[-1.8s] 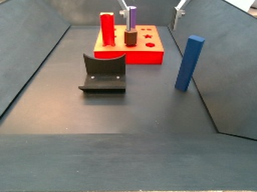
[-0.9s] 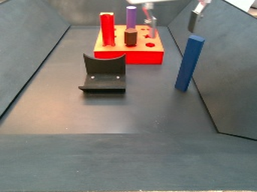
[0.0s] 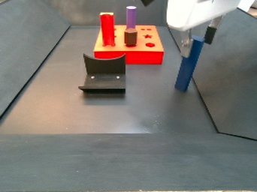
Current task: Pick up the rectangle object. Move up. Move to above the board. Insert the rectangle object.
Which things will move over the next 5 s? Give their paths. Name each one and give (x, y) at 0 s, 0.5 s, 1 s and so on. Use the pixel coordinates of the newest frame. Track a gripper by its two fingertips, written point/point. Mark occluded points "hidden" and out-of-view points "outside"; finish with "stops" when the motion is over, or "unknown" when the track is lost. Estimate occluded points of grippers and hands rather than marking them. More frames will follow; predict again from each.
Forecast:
blue rectangular block: (190, 63) (191, 62) (192, 61) (192, 59) (189, 49) (186, 33) (183, 17) hidden hidden hidden hidden
gripper: (186, 54)/(206, 43) (190, 56)/(202, 49) (193, 55)/(201, 50) (193, 54)/(201, 49) (195, 42)/(204, 37) (192, 16)/(203, 13) outside outside outside outside outside

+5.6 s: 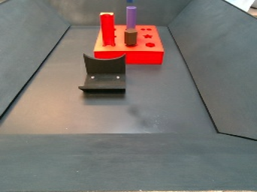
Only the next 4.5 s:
blue rectangular block: (130, 1) (123, 2) (117, 2) (112, 4) (108, 5) (105, 6) (104, 7) (110, 9) (114, 11) (113, 12)

